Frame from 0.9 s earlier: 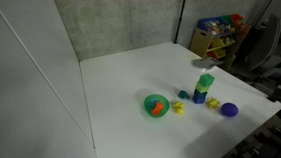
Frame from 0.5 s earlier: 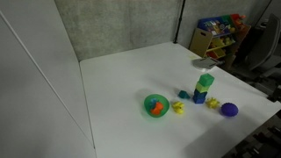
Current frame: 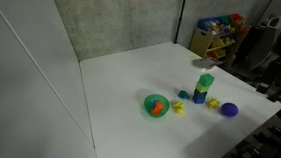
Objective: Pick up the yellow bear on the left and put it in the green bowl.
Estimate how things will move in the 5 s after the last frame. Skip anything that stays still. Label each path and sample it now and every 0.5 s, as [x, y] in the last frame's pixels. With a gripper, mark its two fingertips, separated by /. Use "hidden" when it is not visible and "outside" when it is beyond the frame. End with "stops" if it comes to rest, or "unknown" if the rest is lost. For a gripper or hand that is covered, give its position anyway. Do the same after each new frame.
gripper: [273, 84]/[262, 93] [239, 81]/[225, 86] [214, 83]/[198, 85] [201, 87]/[186, 88] [193, 94]/[178, 94] [191, 99]/[177, 99] [191, 100]/[177, 100] [188, 102]/[175, 99] [189, 106]/[175, 102] [188, 107]/[175, 103] [187, 109]/[175, 105]

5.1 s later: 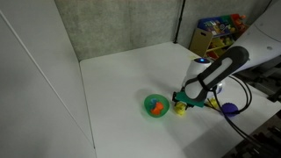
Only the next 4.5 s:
yellow toy bear: [180, 108] [177, 99] [174, 90] [166, 94] [164, 104] [163, 109] stops
gripper: [186, 109]/[176, 106] [183, 104]/[176, 102] [176, 91]/[170, 89] [169, 93]/[162, 92] [174, 99]/[160, 97] [181, 94]/[165, 93] [193, 80]/[177, 81] [209, 74]/[193, 76] [233, 68]/[216, 71] [254, 54]/[234, 57]

